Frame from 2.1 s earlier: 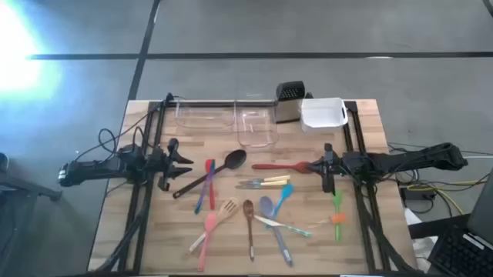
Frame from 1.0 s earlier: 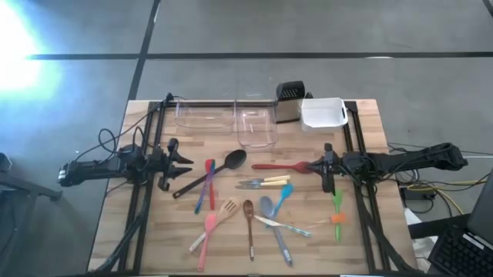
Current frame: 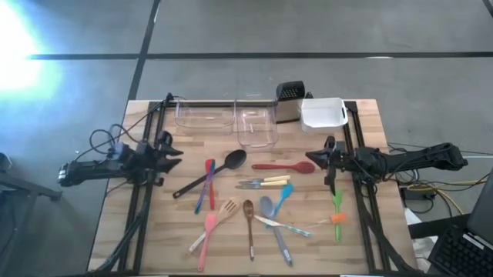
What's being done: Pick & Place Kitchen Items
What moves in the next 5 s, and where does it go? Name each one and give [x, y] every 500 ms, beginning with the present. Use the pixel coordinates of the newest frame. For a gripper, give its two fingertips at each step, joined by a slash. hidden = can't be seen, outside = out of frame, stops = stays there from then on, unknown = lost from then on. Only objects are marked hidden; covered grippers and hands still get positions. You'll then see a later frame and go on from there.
robot's left gripper: [188, 154]/[187, 160] [201, 154]/[200, 159] [204, 168]/[204, 170] [199, 180]/[203, 186] [200, 180]/[205, 187] [198, 186]/[204, 191] [201, 187]/[207, 193] [201, 186]/[207, 191] [203, 186]/[209, 191] stops

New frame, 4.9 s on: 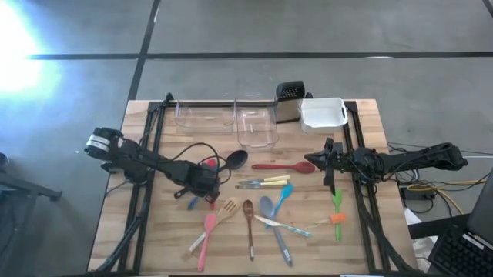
iridescent blue-purple knife: [206, 187] [210, 180] [213, 153] [211, 116] [210, 100] [210, 110] [210, 115] [210, 120] stops
robot's left gripper: [204, 189]/[205, 190] [211, 189]/[212, 190] [209, 148]/[210, 150] [202, 97]/[203, 99] [208, 105]/[208, 106] [206, 117]/[206, 119] [207, 121]/[208, 122] [206, 117]/[207, 122] [200, 112]/[203, 118] [212, 117]/[214, 122] [218, 136]/[219, 141]
robot's right gripper: [304, 157]/[304, 156] [304, 157]/[304, 156] [304, 157]/[304, 156] [304, 157]/[304, 156] [304, 157]/[304, 157] [304, 158]/[304, 158] [304, 158]/[304, 158] [304, 158]/[304, 158] [304, 157]/[304, 157] [320, 150]/[319, 150] [305, 160]/[305, 160]

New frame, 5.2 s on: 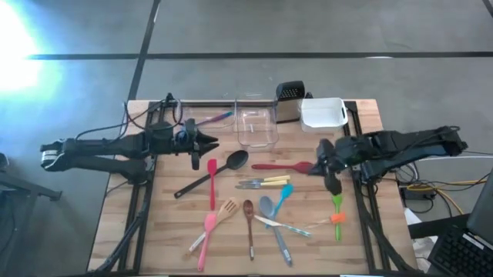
small red spatula: [212, 182] [212, 182] [212, 182] [212, 182] [212, 182] [212, 182] [212, 182] [212, 182] [212, 182] [214, 183] [223, 182]
robot's left gripper: [218, 140]/[220, 144] [219, 141]/[220, 145] [219, 142]/[220, 146] [211, 146]/[215, 154] [213, 163]/[212, 175] [215, 169]/[211, 180] [219, 176]/[211, 185] [217, 180]/[209, 188] [218, 182]/[209, 190] [215, 184]/[213, 186] [220, 177]/[219, 178]
robot's right gripper: [307, 176]/[307, 176] [317, 184]/[317, 184] [321, 183]/[321, 182] [322, 175]/[322, 174] [321, 173]/[322, 172] [322, 172]/[322, 172] [322, 170]/[322, 170] [323, 168]/[323, 168] stops

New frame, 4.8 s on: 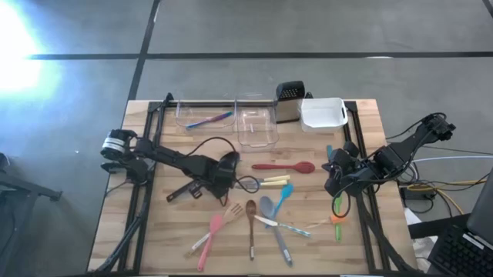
small red spatula: [217, 185] [232, 178] [257, 154] [266, 144] [266, 144] [267, 144] [272, 142] [300, 123] [327, 104] [324, 100] [324, 105]
robot's left gripper: [216, 181]/[215, 181] [235, 171]/[235, 172] [260, 149]/[260, 150] [271, 142]/[271, 143] [270, 144]/[270, 145] [270, 144]/[270, 145] [270, 146]/[270, 147] [266, 135]/[265, 149] [265, 137]/[264, 150] [262, 140]/[262, 153] [261, 142]/[261, 155]
robot's right gripper: [322, 167]/[323, 166] [322, 166]/[322, 166] [306, 161]/[306, 161] [298, 157]/[299, 155] [284, 153]/[286, 143] [267, 147]/[269, 139] [267, 142]/[267, 142] [308, 116]/[308, 116] [326, 99]/[327, 99] [319, 97]/[319, 97] [317, 98]/[318, 98]

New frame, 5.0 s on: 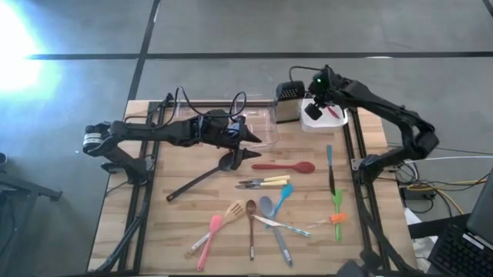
small red spatula: [324, 105] [323, 108] [322, 112] [321, 115] stops
robot's left gripper: [261, 142]/[261, 155] [260, 144]/[260, 156] [259, 144]/[259, 156] [260, 144]/[260, 156] [259, 144]/[260, 156] [252, 146]/[253, 158] [236, 152]/[237, 164] [206, 155]/[210, 166] [206, 164]/[210, 174] [204, 168]/[209, 177] [209, 172]/[210, 175]
robot's right gripper: [317, 98]/[318, 98] [315, 106]/[315, 106] [314, 109]/[315, 108] [316, 107]/[320, 101] [324, 117]/[328, 112] [331, 144]/[336, 140] [311, 155]/[314, 151] [300, 157]/[302, 152] stops

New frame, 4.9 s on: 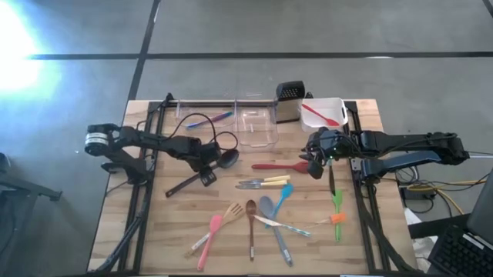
black serving spoon: [206, 172] [217, 159] [242, 120] [252, 97] [256, 86] [252, 92] [251, 97] [254, 100] [258, 103] stops
robot's left gripper: [208, 171]/[209, 174] [217, 163]/[218, 165] [249, 121]/[250, 124] [262, 87]/[263, 89] [260, 86]/[261, 87] [254, 93]/[256, 93] [252, 97]/[254, 97] [256, 99]/[258, 99] [258, 103]/[260, 103] [256, 102]/[261, 102] [255, 99]/[261, 99]

